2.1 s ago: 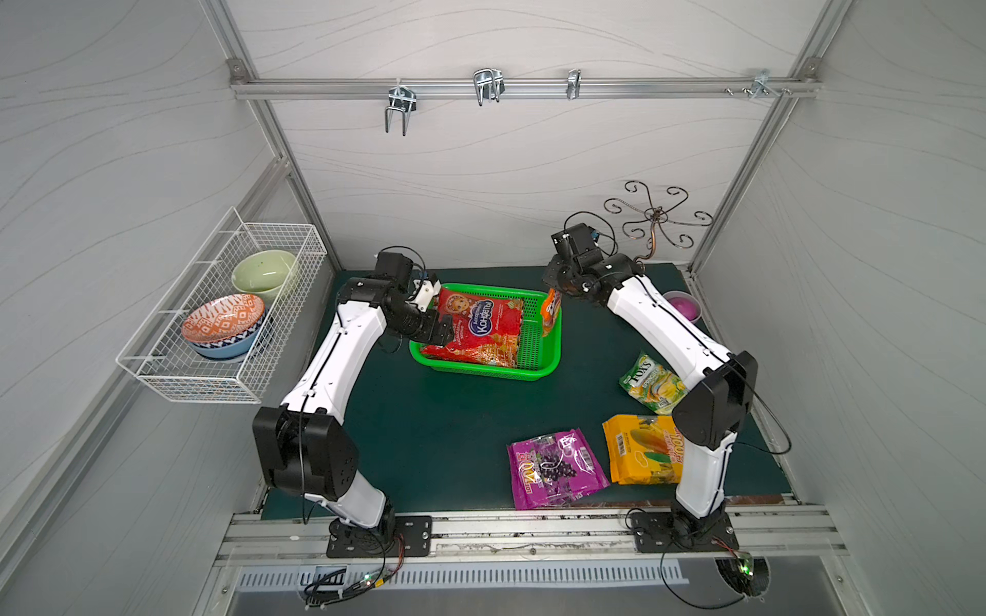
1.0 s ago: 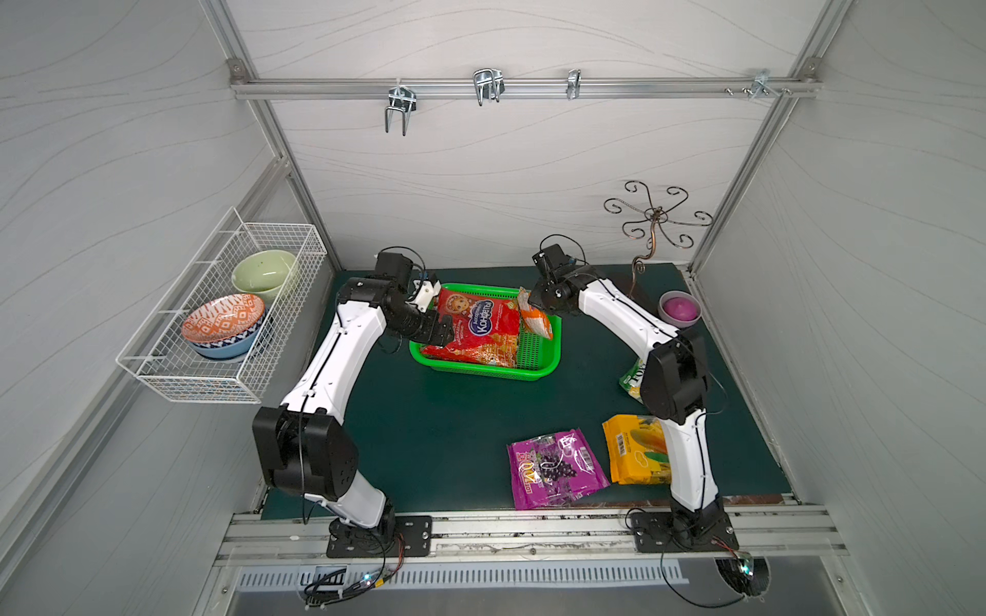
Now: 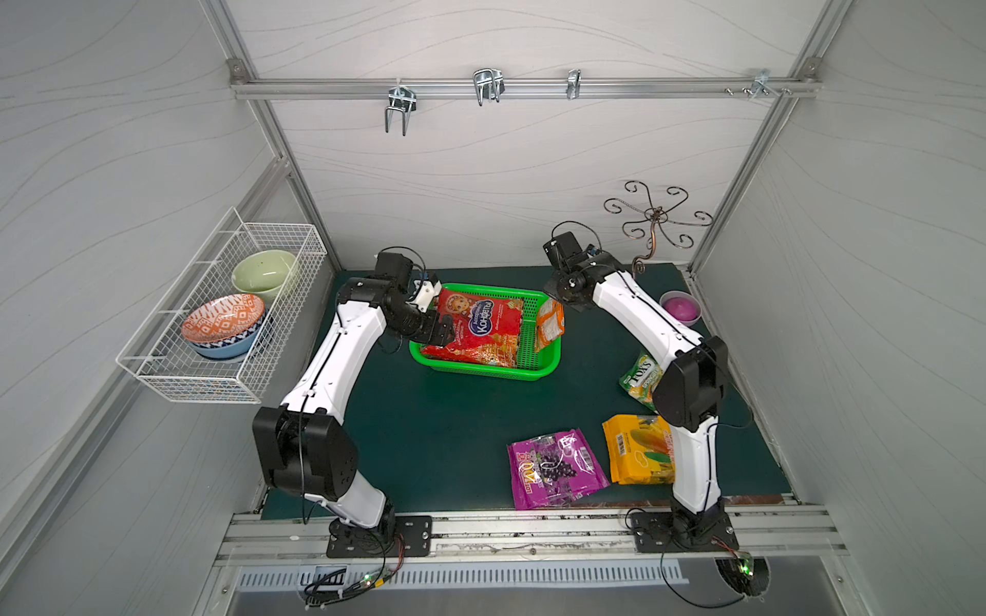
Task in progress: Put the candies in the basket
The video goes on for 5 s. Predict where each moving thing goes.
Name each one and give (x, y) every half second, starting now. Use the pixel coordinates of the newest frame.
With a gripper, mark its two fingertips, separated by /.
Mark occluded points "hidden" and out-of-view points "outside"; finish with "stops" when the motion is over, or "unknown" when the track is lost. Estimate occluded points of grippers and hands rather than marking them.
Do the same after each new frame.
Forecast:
orange candy bag: (549, 323) (540, 330) (525, 330) (526, 332) (528, 335) (527, 337) (525, 338) (524, 337) (523, 333) stops
left gripper: (445, 345)/(453, 323) (445, 345)/(453, 323) (446, 345)/(453, 324) (447, 347)/(453, 325) (447, 348)/(454, 326) (447, 348)/(454, 326) (446, 348)/(454, 326) (445, 348)/(453, 326) (447, 345)/(455, 323) (475, 331)/(482, 309) (516, 326)/(524, 305)
right gripper: (550, 296)/(556, 299) (535, 299)/(541, 303) (520, 300)/(526, 306) (526, 307)/(532, 313) (529, 320)/(536, 327) (501, 339)/(514, 352) (513, 342)/(530, 356) (515, 342)/(534, 354) (520, 337)/(537, 350) (582, 330)/(602, 352) (659, 344)/(685, 375)

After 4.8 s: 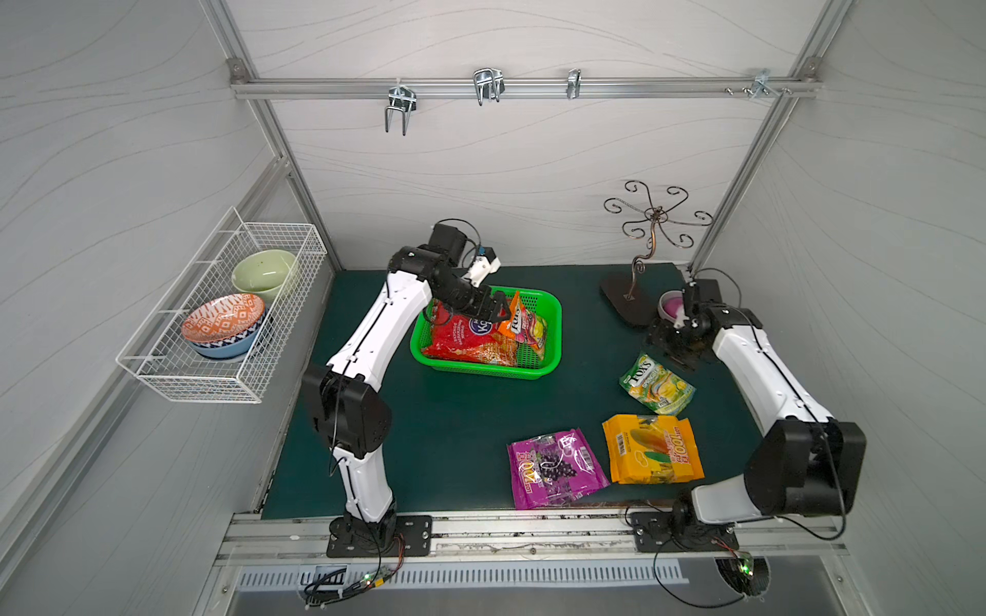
orange candy bag: (522, 326) (522, 326) (522, 326) (522, 326) (522, 326) (522, 326) (522, 326) (514, 326) (505, 326) stops
green and yellow candy bag: (656, 385) (656, 385) (656, 385) (654, 384) (633, 373) (623, 371) (611, 370) (609, 368) (608, 367) (604, 365) (599, 363)
green plastic basket: (487, 331) (487, 331) (487, 331) (487, 331) (487, 331) (487, 331) (487, 331) (478, 331) (469, 331) stops
red candy bag: (475, 328) (475, 328) (475, 328) (475, 328) (475, 328) (475, 328) (475, 328) (466, 328) (456, 328) stops
left gripper: (502, 322)/(510, 300) (532, 331)/(539, 310) (550, 345)/(558, 327) (555, 348)/(562, 330) (573, 345)/(581, 331) (593, 354)/(601, 341) (595, 351)/(604, 342) (586, 349)/(594, 340) (576, 348)/(584, 337) stops
right gripper: (649, 336)/(675, 363) (672, 353)/(696, 388) (706, 389)/(709, 422) (691, 392)/(694, 419) (661, 364)/(666, 383) (646, 359)/(652, 373) (635, 360)/(640, 370) (633, 359)/(637, 367) (630, 358)/(635, 365) (625, 355)/(630, 361) (621, 353)/(625, 359)

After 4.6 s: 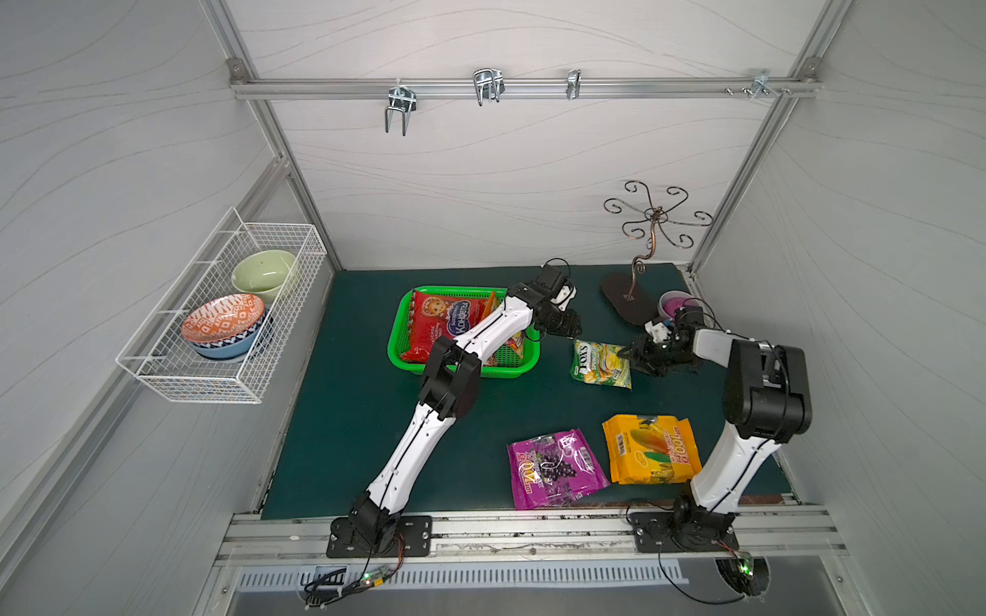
green and yellow candy bag: (601, 363) (599, 363) (596, 363) (596, 363) (595, 363) (593, 361) (587, 350) (569, 330) (515, 290) (507, 306) (503, 325)
left gripper: (573, 339)/(581, 328) (574, 351)/(581, 340) (575, 363)/(581, 353) (573, 358)/(579, 349) (571, 354)/(578, 346) (572, 347)/(579, 341) (584, 336)/(590, 329) (578, 315)/(584, 307) (514, 271)/(520, 261) (498, 282)/(505, 273) (489, 303)/(500, 291)
right gripper: (622, 353)/(627, 359) (620, 353)/(625, 359) (618, 353)/(622, 359) (617, 353)/(621, 359) (616, 353)/(620, 359) (620, 351)/(625, 359) (645, 343)/(653, 357) (659, 335)/(668, 354) (631, 327)/(640, 346) (627, 333)/(637, 351) (616, 337)/(627, 356)

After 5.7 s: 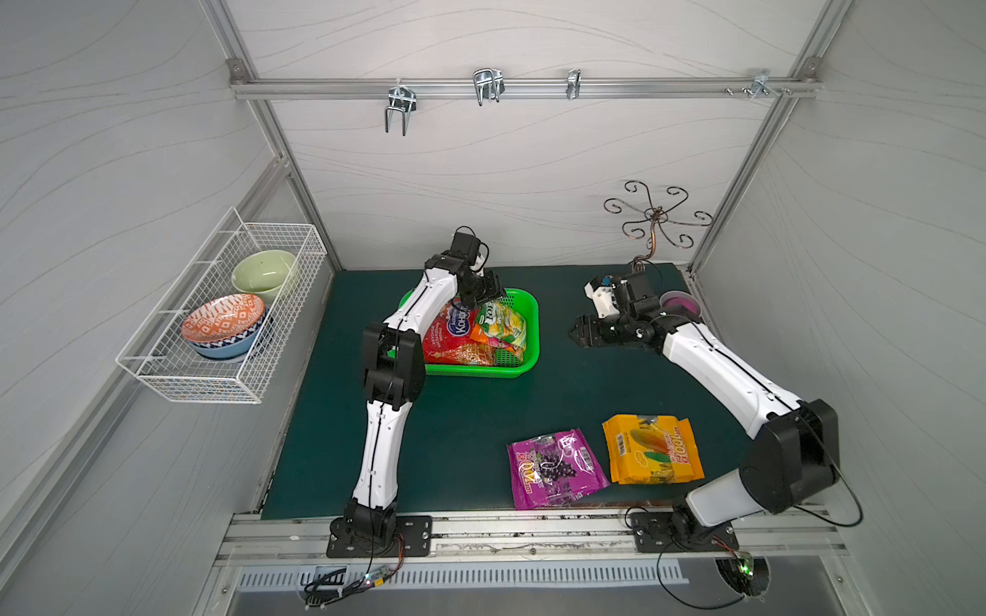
purple candy bag: (556, 468) (556, 468) (556, 468) (556, 468) (557, 468) (557, 468) (558, 466) (566, 441) (578, 409) stops
left gripper: (491, 303)/(505, 290) (488, 298)/(497, 282) (471, 302)/(479, 280) (464, 347)/(475, 325) (465, 357)/(478, 338) (466, 367)/(481, 352) (469, 379)/(485, 365) (480, 384)/(495, 369) (499, 388)/(513, 373) (517, 407)/(531, 390) (528, 407)/(541, 393)
right gripper: (572, 326)/(581, 346) (571, 332)/(579, 353) (590, 347)/(593, 372) (583, 402)/(586, 422) (585, 418)/(589, 436) (587, 434)/(592, 450) (590, 439)/(596, 452) (602, 424)/(608, 433) (615, 412)/(620, 420) stops

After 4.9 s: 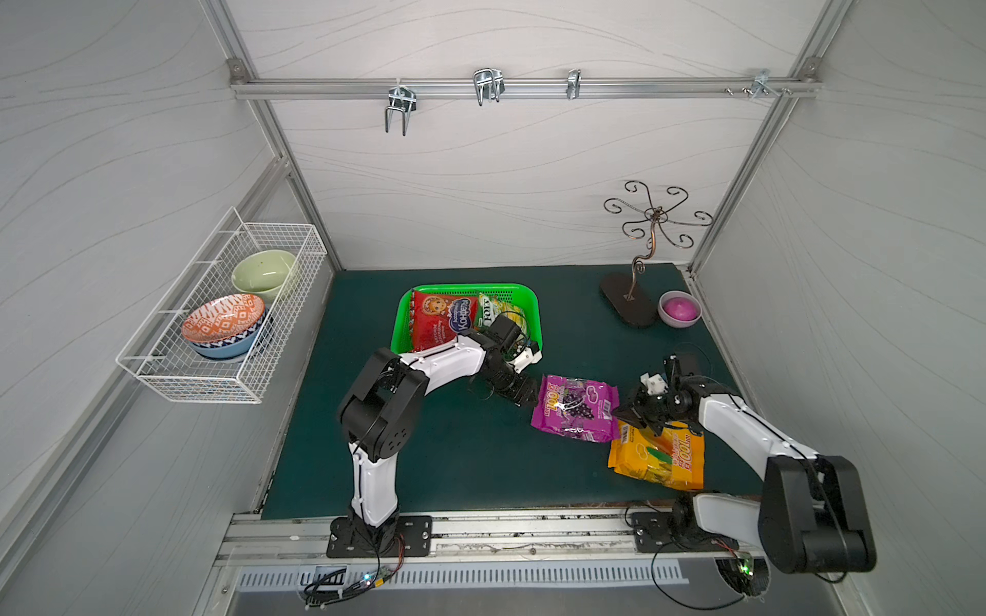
purple candy bag: (576, 408) (576, 408) (576, 408) (576, 408) (575, 404) (567, 377) (535, 335) (494, 315) (457, 321) (434, 331) (432, 334)
left gripper: (525, 407)/(539, 393) (538, 407)/(547, 394) (537, 404)/(544, 395) (535, 403)/(541, 394) (534, 397)/(540, 389) (524, 370)/(530, 362) (491, 335)/(497, 327) (452, 320)/(457, 313) (415, 325)/(420, 318) (394, 334)/(398, 326) (393, 334)/(399, 326)
right gripper: (613, 411)/(618, 419) (613, 411)/(618, 419) (613, 411)/(618, 419) (613, 411)/(618, 419) (612, 408)/(616, 415) (606, 380)/(610, 388) (575, 336)/(578, 343) (532, 312)/(535, 318) (493, 314)/(496, 321) (471, 325)/(474, 331) (470, 329)/(474, 337)

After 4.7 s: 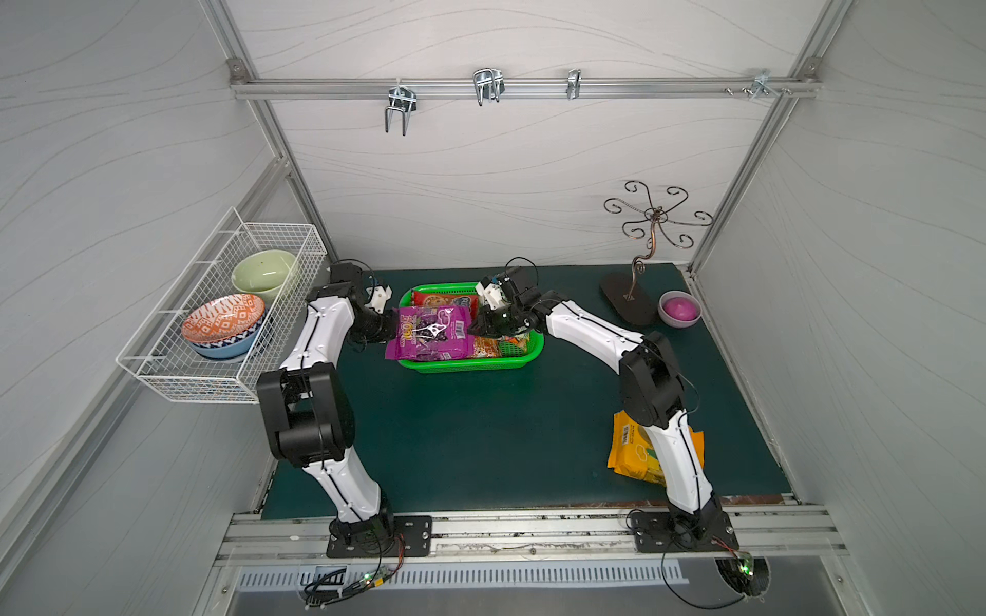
yellow candy bag: (656, 450) (656, 450) (656, 450) (656, 450) (656, 450) (619, 435) (576, 410) (569, 405) (569, 405) (570, 406) (596, 398)
left gripper: (391, 334)/(396, 326) (394, 334)/(401, 325) (428, 336)/(437, 320) (462, 337)/(473, 315) (505, 357)/(517, 339) (498, 361)/(510, 344) (481, 372)/(494, 358) (506, 383)/(520, 369) (512, 381)/(526, 367) (515, 380)/(529, 367) (533, 388)/(546, 376)
right gripper: (468, 328)/(471, 334) (471, 330)/(476, 339) (546, 346)/(565, 367) (620, 362)/(654, 395) (676, 402)/(710, 453) (634, 406)/(662, 456) (587, 391)/(614, 431) (608, 421)/(628, 444) (604, 420)/(617, 437) (606, 421)/(614, 433) (633, 410)/(639, 419)

